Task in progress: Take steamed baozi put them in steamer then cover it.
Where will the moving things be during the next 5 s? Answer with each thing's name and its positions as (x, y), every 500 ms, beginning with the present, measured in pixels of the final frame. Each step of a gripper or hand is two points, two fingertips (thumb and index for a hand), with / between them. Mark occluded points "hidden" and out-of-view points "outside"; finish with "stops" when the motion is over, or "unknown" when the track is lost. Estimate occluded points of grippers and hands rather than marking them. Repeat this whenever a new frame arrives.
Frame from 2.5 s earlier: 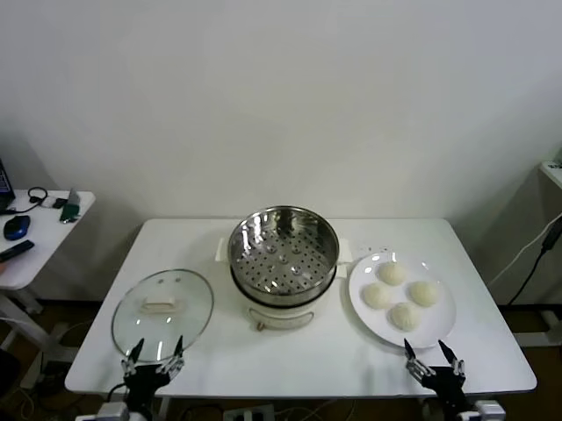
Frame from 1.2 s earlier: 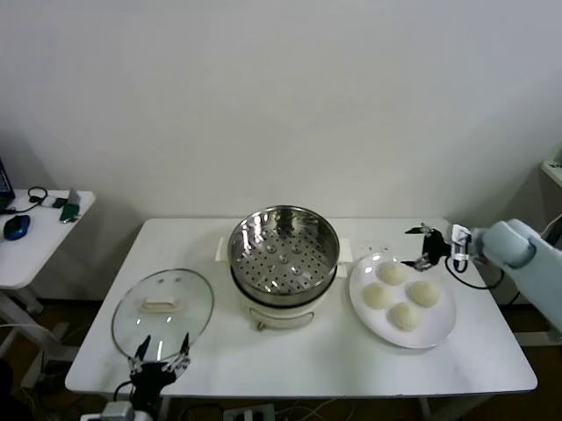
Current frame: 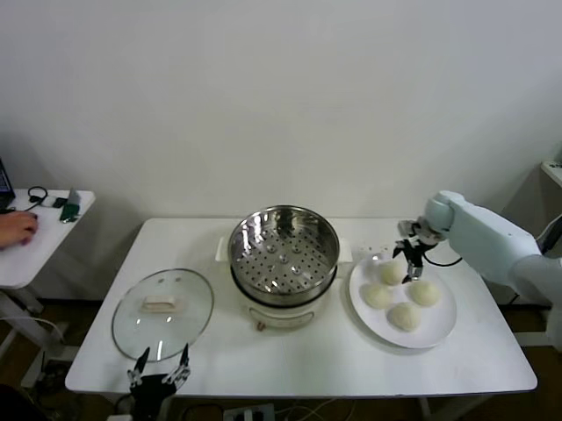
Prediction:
white baozi: (393, 273) (390, 273) (388, 243) (333, 202) (294, 219) (284, 234) stops
human hand: (15, 212)/(37, 216) (22, 219)/(41, 221) (6, 238)/(17, 241) (20, 222)/(35, 229) (23, 218)/(41, 221) (25, 217)/(42, 218) (25, 216)/(43, 218) (3, 219)/(11, 223) outside outside outside
robot's right gripper: (395, 260)/(404, 285) (391, 264)/(398, 284) (382, 222)/(392, 242) (308, 191)/(330, 206) (278, 225)/(302, 231) (276, 234)/(300, 238) (272, 232)/(302, 237) (314, 205)/(345, 219) (388, 235)/(407, 262) (391, 268)/(402, 297) (379, 278)/(388, 306)

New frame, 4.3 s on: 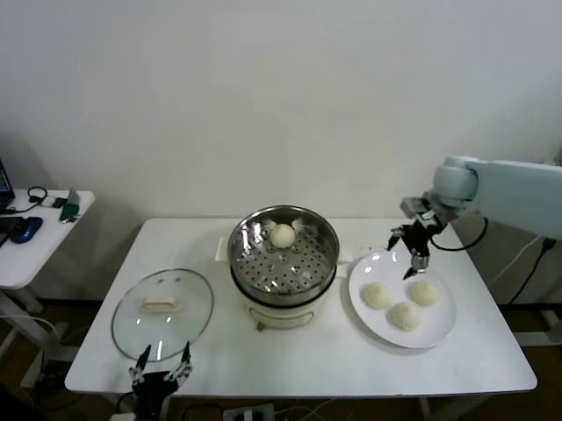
white baozi: (377, 296) (377, 296) (375, 296) (374, 292) (378, 256) (324, 215) (286, 230) (260, 254) stops
robot's right gripper: (394, 260)/(407, 289) (381, 276)/(391, 304) (378, 281)/(386, 307) (378, 280)/(385, 301) (379, 237)/(388, 258) (312, 196)/(321, 219) (270, 227)/(279, 249) (258, 245)/(267, 266) (258, 234)/(269, 262) (340, 225)/(354, 254) (400, 272)/(414, 304)

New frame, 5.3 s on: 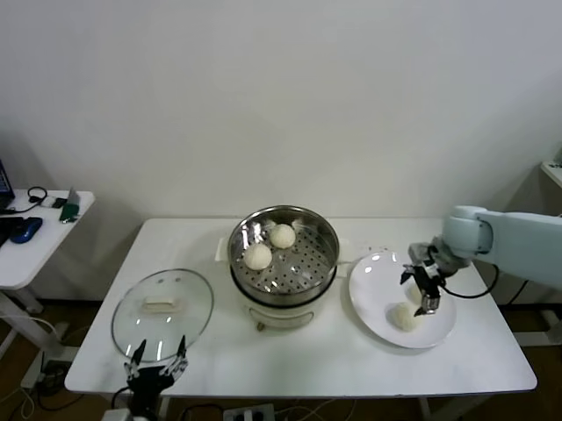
white baozi: (405, 317) (404, 311) (403, 305) (384, 261) (327, 238) (288, 265) (288, 280) stops
robot's right gripper: (408, 288)/(420, 320) (408, 299)/(419, 330) (405, 305)/(414, 328) (381, 240)/(396, 261) (293, 218)/(319, 231) (283, 271)/(310, 275) (276, 275)/(309, 279) (338, 216)/(368, 236) (426, 251)/(445, 281) (428, 277)/(442, 306) (427, 279)/(437, 308)

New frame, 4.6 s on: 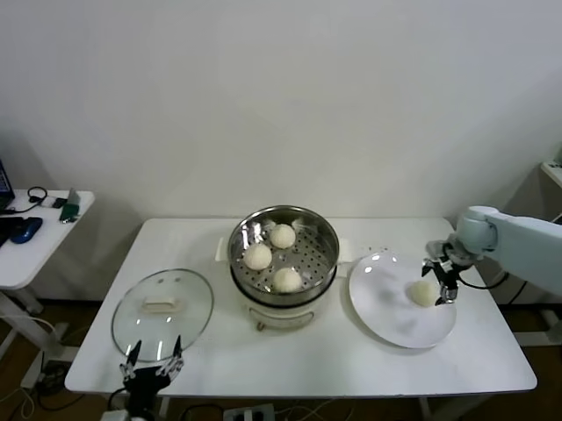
white baozi: (424, 293) (422, 289) (413, 283) (374, 271) (336, 258) (312, 252) (310, 254) stops
robot's left gripper: (142, 339)/(181, 333) (144, 341)/(182, 336) (144, 339)/(182, 334) (146, 335)/(184, 330) (141, 336)/(180, 331) (141, 336)/(180, 330) (141, 332)/(180, 328) (140, 321)/(179, 318) (136, 308)/(175, 307) (118, 295)/(160, 300) (119, 292)/(147, 307)
robot's right gripper: (428, 278)/(440, 307) (427, 281)/(436, 307) (416, 261)/(423, 284) (353, 198)/(359, 223) (318, 224)/(326, 249) (312, 242)/(321, 268) (310, 214)/(318, 244) (328, 145)/(313, 174) (401, 166)/(373, 184) (425, 268)/(395, 276) (432, 313)/(400, 317)

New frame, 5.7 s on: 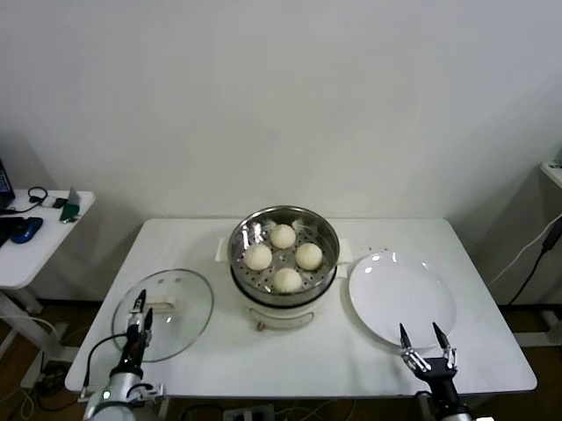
glass lid with white handle: (162, 315) (162, 315) (162, 315) (158, 314) (153, 272) (180, 243) (245, 237) (267, 241) (290, 244) (284, 248) (284, 249)
robot's left gripper: (146, 289)/(154, 307) (154, 280)/(161, 298) (153, 287)/(156, 296) (153, 290)/(154, 292) (123, 253)/(124, 255) (159, 210)/(160, 212) (241, 205)/(242, 208) (286, 206)/(287, 208) (284, 213)/(285, 215) (279, 221)/(279, 223) (276, 222)/(277, 224)

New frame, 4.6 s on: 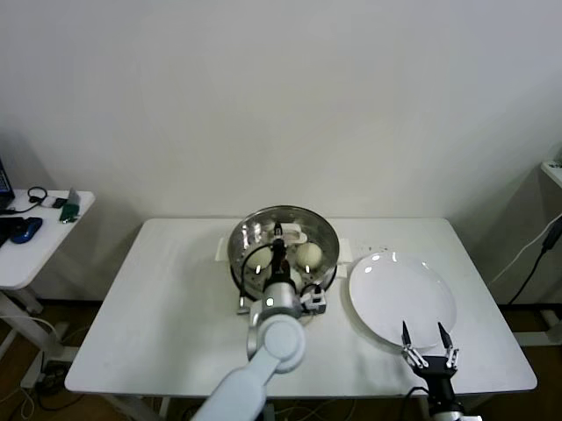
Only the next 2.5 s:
robot's left gripper: (279, 221)/(279, 223) (276, 222)/(276, 224) (278, 217)/(280, 231) (254, 214)/(267, 240) (181, 234)/(217, 251) (159, 272)/(197, 277)

